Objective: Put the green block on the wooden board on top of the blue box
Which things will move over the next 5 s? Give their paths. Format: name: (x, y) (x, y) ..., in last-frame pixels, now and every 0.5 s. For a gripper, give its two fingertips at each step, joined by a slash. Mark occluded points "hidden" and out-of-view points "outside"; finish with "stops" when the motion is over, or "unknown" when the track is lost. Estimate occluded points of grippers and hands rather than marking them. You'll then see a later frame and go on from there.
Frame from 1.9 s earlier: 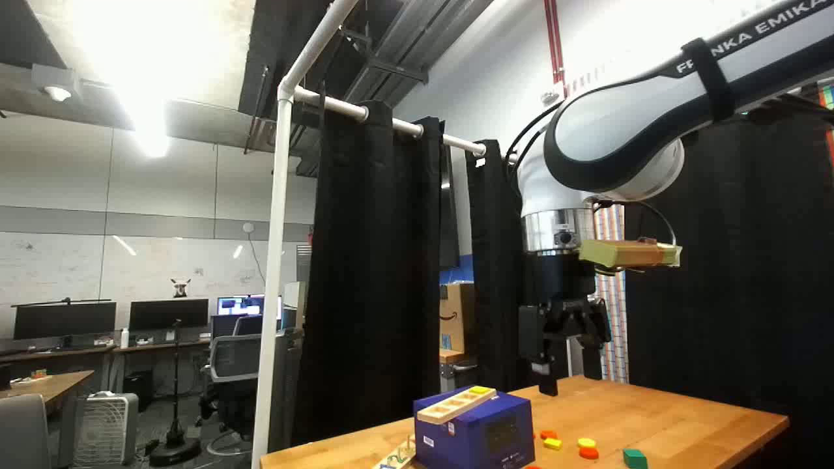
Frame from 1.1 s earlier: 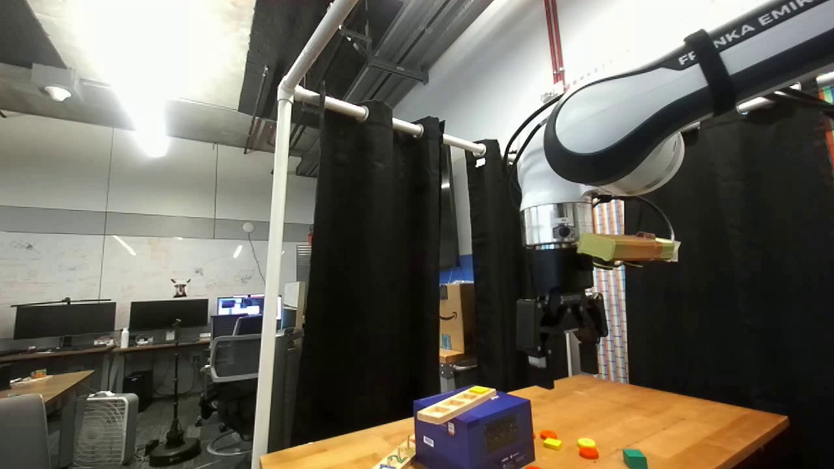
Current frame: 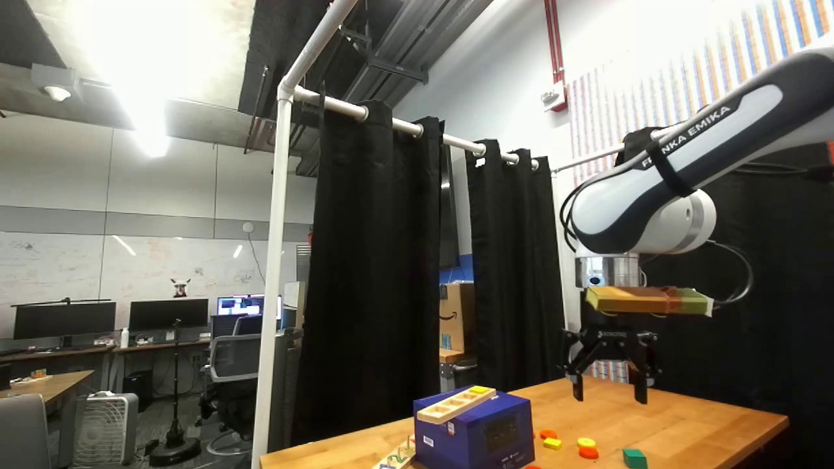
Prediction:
gripper: (638, 399)/(581, 398) (662, 419)/(605, 416) (688, 436)/(634, 439) (684, 441)/(633, 442) (666, 442)/(619, 442) (658, 445)/(613, 446) (659, 448)/(615, 449) (657, 452)/(614, 455) (657, 451)/(614, 453) (647, 462)/(627, 462) (640, 454)/(624, 455)

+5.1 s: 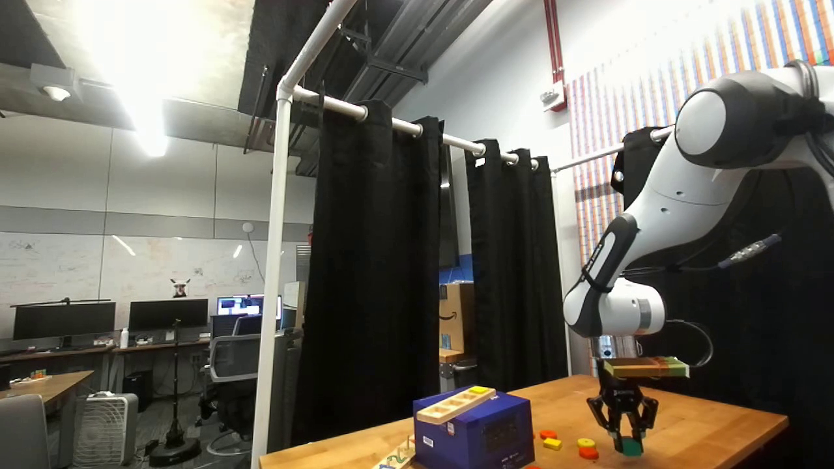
green block: (631, 446) (605, 397) (568, 371) (540, 372) (512, 373) (494, 376) (484, 379) (479, 381) (475, 384) (471, 389) (467, 393)
gripper: (638, 449)/(621, 450) (613, 400)/(597, 400) (574, 374)/(560, 376) (537, 373)/(524, 376) (513, 374)/(502, 378) (493, 377)/(483, 380) (487, 380)/(479, 384) (483, 383)/(475, 387) (479, 384)/(471, 389) (474, 387)/(466, 391) (481, 382)/(463, 391)

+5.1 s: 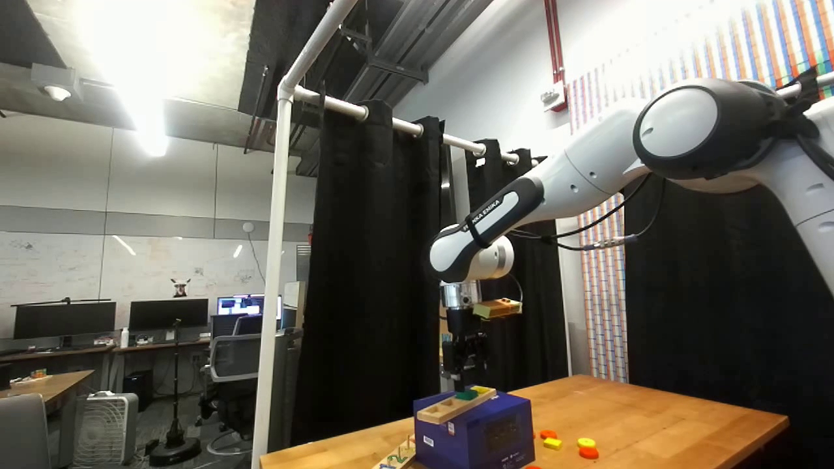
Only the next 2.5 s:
gripper: (481, 381)/(462, 390) (487, 371)/(465, 381) (526, 342)/(499, 348) (593, 354)/(558, 357) (644, 360)/(607, 365) (667, 354)/(629, 359)

